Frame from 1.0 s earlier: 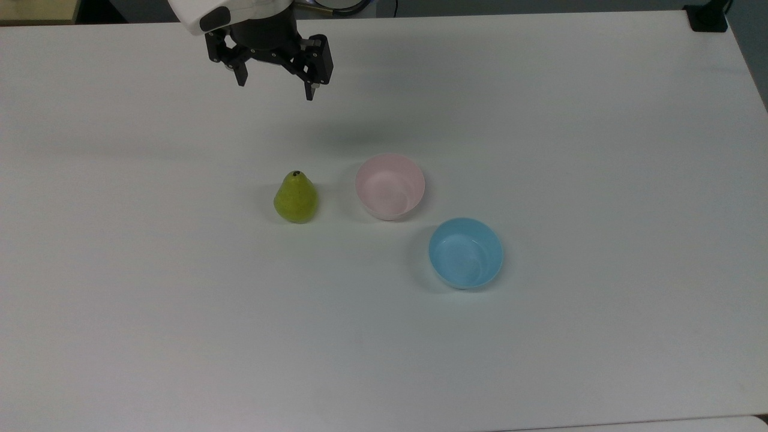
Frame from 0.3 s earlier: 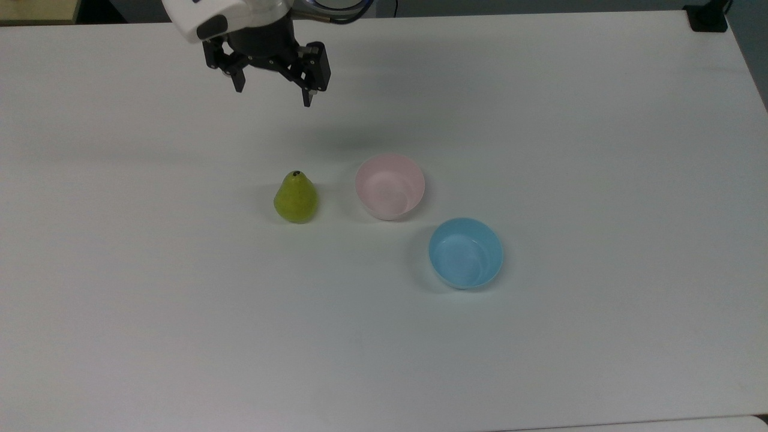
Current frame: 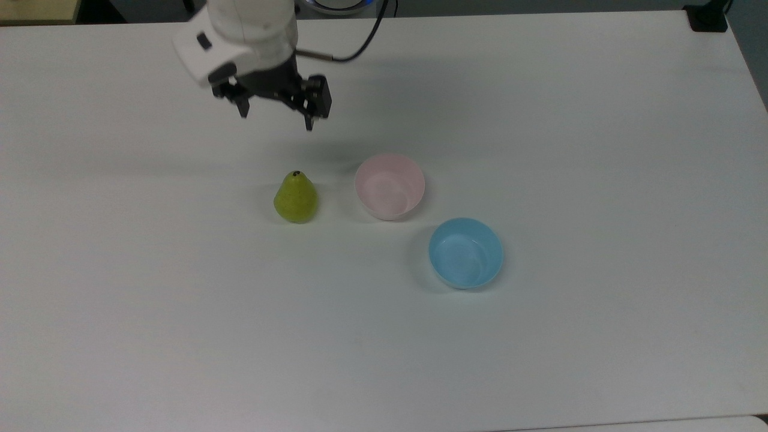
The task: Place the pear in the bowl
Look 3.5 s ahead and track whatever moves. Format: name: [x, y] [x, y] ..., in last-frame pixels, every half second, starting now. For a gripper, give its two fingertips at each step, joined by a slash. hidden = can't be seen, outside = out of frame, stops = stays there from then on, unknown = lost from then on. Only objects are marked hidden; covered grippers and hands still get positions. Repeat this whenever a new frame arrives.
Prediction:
green pear: [296, 198] [296, 198] [296, 198] [286, 198] [296, 179] [392, 174] [393, 185] [391, 191]
gripper: [246, 111]/[307, 123] [258, 164]/[313, 171] [274, 189]/[327, 194] [266, 192]/[303, 196] [274, 174]/[315, 179] [375, 168]/[414, 167] [370, 175]/[418, 174] [353, 162]/[411, 162]

